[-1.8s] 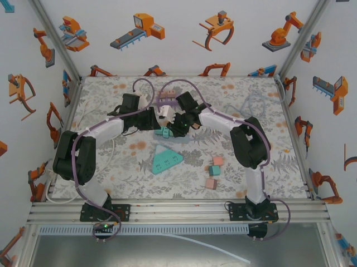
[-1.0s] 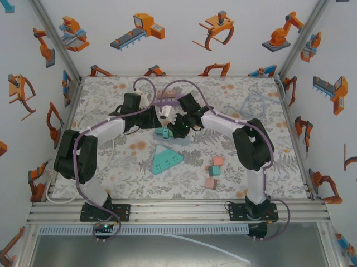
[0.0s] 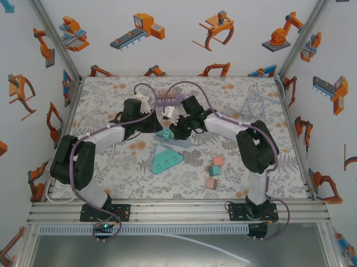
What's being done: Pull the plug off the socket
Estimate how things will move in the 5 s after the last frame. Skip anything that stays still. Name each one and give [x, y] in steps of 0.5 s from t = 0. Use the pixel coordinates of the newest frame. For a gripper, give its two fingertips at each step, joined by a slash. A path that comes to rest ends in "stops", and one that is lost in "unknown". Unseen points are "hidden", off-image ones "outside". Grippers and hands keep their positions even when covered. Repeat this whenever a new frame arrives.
green plug: [174, 135] [172, 126] [183, 120] [196, 135] [201, 152] [201, 159] stops
robot's left gripper: [156, 121]/[161, 122] [155, 121]/[161, 122] [153, 122]/[161, 122] [157, 120]/[166, 121] [164, 139]/[173, 154] [157, 140]/[169, 155] [154, 136]/[168, 149] [146, 131]/[164, 137] [135, 123]/[152, 121] [146, 120]/[160, 118] [149, 124]/[161, 122]
robot's right gripper: [169, 133]/[171, 128] [167, 125]/[168, 120] [175, 118]/[179, 114] [199, 122]/[204, 123] [202, 144]/[206, 146] [201, 150]/[207, 153] [205, 149]/[212, 154] [203, 126]/[212, 126] [178, 127]/[183, 115] [165, 133]/[167, 119] [162, 136]/[164, 126]

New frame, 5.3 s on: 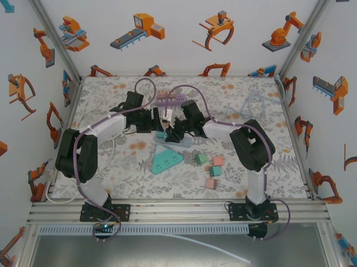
robot's left gripper: [150, 123]/[161, 122] [150, 123]/[160, 123] [151, 123]/[161, 122] [152, 123]/[162, 123] [155, 125]/[165, 125] [152, 126]/[162, 126] [148, 131]/[160, 131] [150, 124]/[161, 124] [154, 125]/[162, 124] stops

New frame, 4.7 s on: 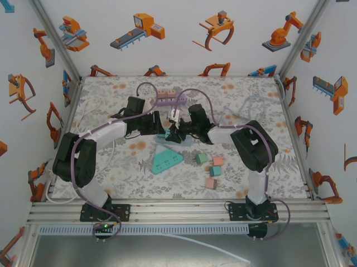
robot's left gripper: [155, 125]/[163, 124] [156, 125]/[164, 125] [157, 126]/[164, 125] [156, 125]/[164, 125] [147, 128]/[159, 127] [148, 123]/[160, 122] [151, 124]/[161, 123] [153, 133]/[162, 132] [150, 130]/[159, 130] [158, 120]/[165, 125] [166, 121]/[168, 127]

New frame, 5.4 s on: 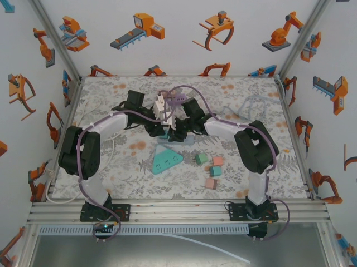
pale blue power strip: [176, 140] [175, 139] [175, 139] [176, 139] [176, 139] [178, 140] [183, 141] [185, 143] stops
teal plug: [170, 135] [170, 135] [170, 135] [170, 135] [170, 135] [173, 135] [178, 123] [186, 104] [201, 111] [214, 132] [227, 152]
teal plug: [163, 135] [163, 135] [163, 135] [163, 135] [163, 135] [165, 135] [171, 137] [172, 139] stops
robot's left gripper: [167, 120]/[170, 129] [168, 123]/[170, 129] [169, 126]/[171, 130] [169, 125]/[171, 130] [170, 125]/[172, 129] [169, 125]/[172, 129] [180, 133]/[181, 139] [180, 133]/[181, 139] [174, 130]/[178, 143] [163, 128]/[173, 142] [150, 137]/[165, 147]
robot's right gripper: [164, 137]/[164, 130] [164, 138]/[163, 130] [163, 136]/[163, 129] [162, 135]/[164, 127] [163, 132]/[165, 125] [163, 132]/[165, 125] [178, 117]/[182, 113] [184, 91]/[189, 86] [213, 97]/[221, 97] [234, 126]/[242, 129] [232, 145]/[239, 148]

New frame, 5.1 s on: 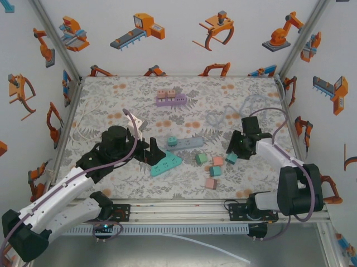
teal plug: [172, 141] [172, 141] [172, 141] [172, 141] [172, 141] [172, 141] [172, 141] [172, 141] [168, 130] [173, 123] [191, 132]
robot's left gripper: [149, 136]/[164, 145] [145, 133]/[161, 139] [140, 136]/[158, 136] [140, 134]/[155, 130] [150, 136]/[162, 133] [156, 137]/[164, 134] [159, 137]/[166, 135] [159, 138]/[165, 136] [162, 135]/[168, 134] [158, 139]/[165, 138] [158, 127]/[167, 129]
robot's right gripper: [231, 144]/[240, 148] [226, 126]/[240, 129] [179, 129]/[187, 116] [169, 143]/[168, 129] [168, 142]/[166, 133] [168, 143]/[166, 136] [167, 142]/[166, 136] [166, 140]/[166, 135] [164, 129]/[164, 124] [169, 121]/[170, 115] [192, 118]/[196, 115]

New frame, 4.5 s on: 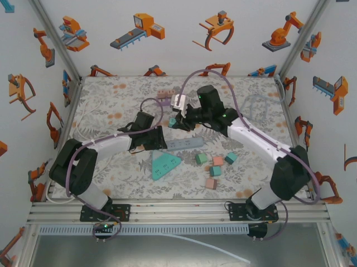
teal plug: [173, 123] [191, 132] [196, 160] [193, 169] [197, 171] stops
purple power strip with pink plugs: [171, 100] [171, 100] [171, 100] [171, 100] [171, 100] [171, 100] [171, 100] [171, 100] [171, 100] [171, 100] [174, 114]
robot's left gripper: [158, 139]/[166, 138] [158, 127]/[167, 128] [154, 141]/[165, 157] [144, 142]/[157, 160] [137, 135]/[153, 150] [134, 135]/[151, 149] [129, 139]/[147, 152] [128, 139]/[146, 152] [127, 137]/[145, 150] [123, 135]/[142, 147] [123, 136]/[142, 148]
robot's right gripper: [168, 121]/[170, 115] [191, 117]/[196, 115] [197, 151]/[201, 151] [192, 159]/[196, 160] [198, 158]/[208, 160] [183, 128]/[198, 117] [173, 101]/[179, 85] [178, 97]/[181, 83] [177, 100]/[179, 87] [177, 100]/[178, 92] [181, 111]/[181, 104]

